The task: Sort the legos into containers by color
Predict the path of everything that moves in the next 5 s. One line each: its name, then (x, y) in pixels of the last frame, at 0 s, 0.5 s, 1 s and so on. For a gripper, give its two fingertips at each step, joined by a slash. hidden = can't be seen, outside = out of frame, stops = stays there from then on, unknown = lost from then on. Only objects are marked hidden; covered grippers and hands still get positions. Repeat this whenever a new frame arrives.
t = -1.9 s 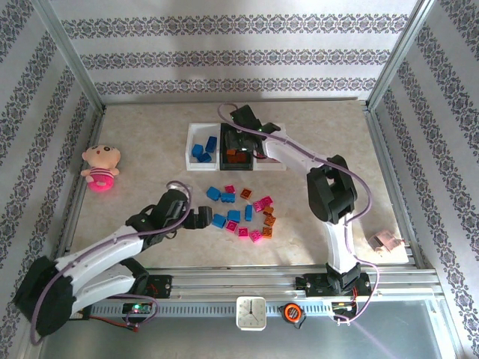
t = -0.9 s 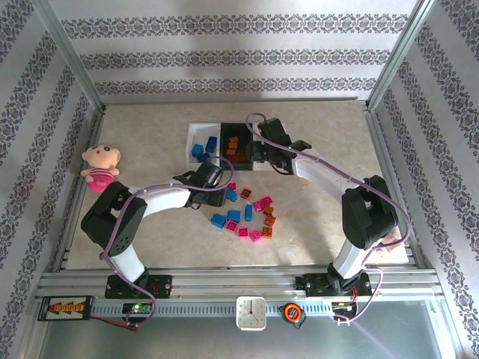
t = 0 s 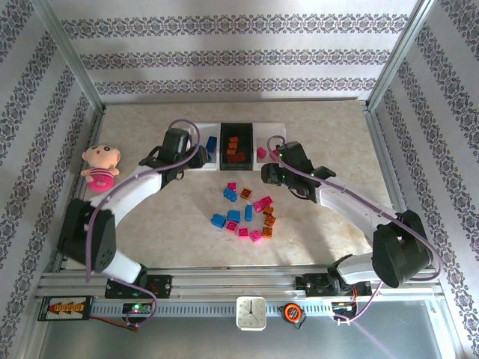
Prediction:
blue lego brick: (219, 221) (219, 221) (219, 221) (219, 221) (219, 221) hidden hidden hidden hidden (201, 146) hidden
robot's left gripper: (193, 156)/(202, 155) (197, 141)/(213, 138) (193, 153)/(216, 150) (179, 198)/(202, 196) (203, 223)/(222, 226) (207, 220)/(223, 223) (213, 215)/(225, 219) (207, 196)/(216, 198) (197, 142)/(207, 142) (195, 130)/(210, 129) (191, 130)/(217, 128)
robot's right gripper: (266, 172)/(280, 172) (270, 181)/(286, 181) (259, 195)/(274, 194) (226, 205)/(239, 199) (234, 203)/(247, 198) (239, 203)/(253, 198) (240, 202)/(254, 198) (245, 197)/(260, 194) (250, 199)/(264, 196) (256, 202)/(271, 199) (259, 206)/(275, 204)

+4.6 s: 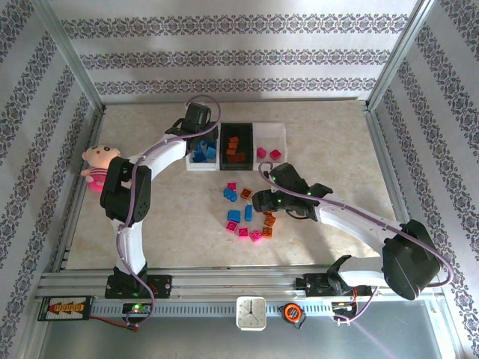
orange lego brick: (268, 211) hidden hidden hidden hidden hidden hidden hidden (242, 146) stops
robot's left gripper: (194, 130)/(211, 129) (195, 139)/(221, 138) (186, 187)/(210, 187) (182, 195)/(206, 193) (180, 196)/(205, 194) (177, 207)/(201, 205) (177, 209)/(201, 206) (178, 209)/(201, 206) (179, 213)/(203, 210) stops
robot's right gripper: (256, 201)/(272, 198) (260, 209)/(276, 206) (260, 210)/(273, 208) (261, 212)/(274, 209) (265, 211)/(272, 209) (242, 170)/(249, 169) (232, 141)/(244, 139) (250, 166)/(267, 163) (264, 214)/(280, 213) (262, 217)/(274, 217) (267, 211)/(275, 211)

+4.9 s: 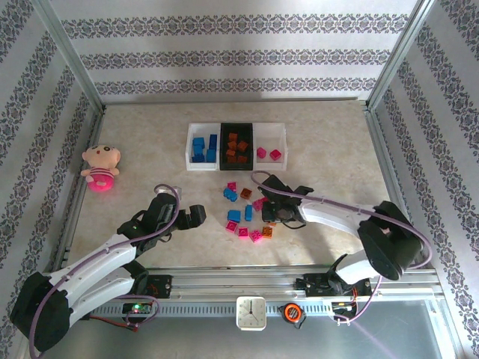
orange lego brick: (272, 220) hidden (242, 150) stops
pink lego brick: (267, 201) (267, 201) (267, 201) (267, 201) hidden hidden hidden hidden (268, 152) hidden hidden
pink lego brick: (258, 205) (258, 205) (258, 205) (258, 205) (258, 205) (256, 199) stops
robot's left gripper: (179, 214)/(202, 211) (179, 215)/(202, 212) (179, 214)/(202, 211) (179, 215)/(202, 212) (180, 217)/(203, 214) (180, 217)/(203, 214) (180, 216)/(203, 213) (183, 215)/(206, 212) (190, 215)/(212, 214) (217, 211)/(237, 217) (227, 212)/(240, 217)
robot's right gripper: (267, 215)/(276, 215) (238, 159)/(245, 158) (232, 144)/(246, 142) (248, 165)/(265, 162) (264, 206)/(277, 202) (263, 206)/(278, 202) (265, 202)/(272, 200) (269, 160)/(276, 160) (262, 144)/(275, 143) (269, 156)/(285, 156) (274, 164)/(291, 165)

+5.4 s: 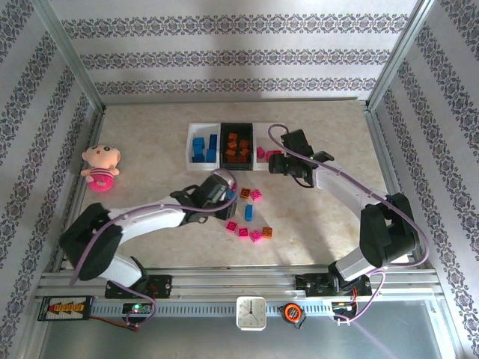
narrow blue lego brick: (249, 212) (249, 212) (249, 212) (249, 213) (249, 213) hidden hidden (200, 147) stops
robot's left gripper: (222, 204)/(232, 207) (200, 143)/(210, 142) (196, 137)/(215, 134) (191, 165)/(215, 163) (179, 200)/(202, 196) (174, 211)/(196, 206) (175, 215)/(196, 210) (180, 217)/(202, 214) (213, 202)/(235, 209) (223, 191)/(239, 199) (224, 190)/(234, 195)
robot's right gripper: (275, 164)/(291, 165) (277, 174)/(293, 175) (266, 187)/(284, 187) (243, 208)/(259, 207) (246, 210)/(252, 210) (217, 165)/(222, 164) (199, 143)/(205, 142) (203, 145)/(218, 143) (244, 164)/(260, 163) (252, 165)/(268, 165) (256, 163)/(272, 164)

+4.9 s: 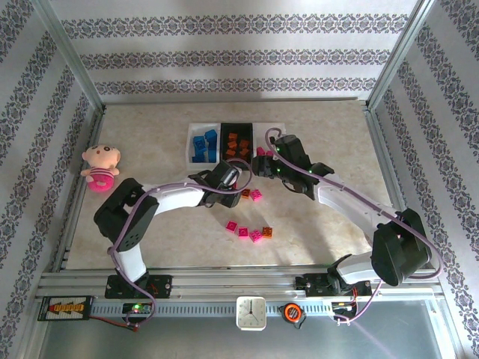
pink lego brick: (256, 195) (256, 195) (256, 195) (256, 195) hidden hidden hidden hidden (273, 140) stops
robot's left gripper: (225, 193)/(235, 197) (195, 153)/(206, 153) (200, 143)/(211, 142) (197, 135)/(219, 133) (185, 168)/(208, 166) (174, 192)/(197, 189) (176, 206)/(198, 202) (185, 213)/(207, 212) (217, 222)/(234, 229) (223, 222)/(235, 229) (231, 208)/(238, 212)
robot's right gripper: (255, 163)/(271, 164) (259, 167)/(274, 168) (265, 175)/(281, 176) (261, 188)/(277, 189) (251, 196)/(265, 193) (252, 196)/(259, 194) (266, 153)/(272, 153) (261, 142)/(276, 142) (269, 153)/(284, 153) (271, 154)/(286, 156) (275, 161)/(291, 163)

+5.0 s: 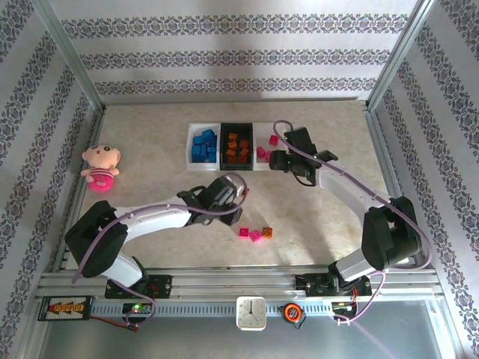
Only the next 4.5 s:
orange lego brick: (243, 191) (243, 191) (243, 191) (243, 191) hidden hidden hidden hidden (237, 148) (237, 148)
robot's left gripper: (231, 209)/(238, 213) (264, 137)/(271, 139) (265, 134)/(279, 137) (216, 140)/(240, 142) (176, 190)/(201, 190) (176, 198)/(199, 197) (177, 203)/(201, 202) (179, 206)/(202, 204) (186, 206)/(209, 205) (219, 184)/(236, 185)
robot's right gripper: (275, 161)/(290, 162) (285, 186)/(301, 188) (282, 202)/(298, 203) (254, 208)/(269, 205) (239, 195)/(253, 190) (241, 196)/(246, 193) (237, 158)/(243, 156) (233, 141)/(244, 140) (241, 149)/(257, 148) (262, 177)/(279, 177)

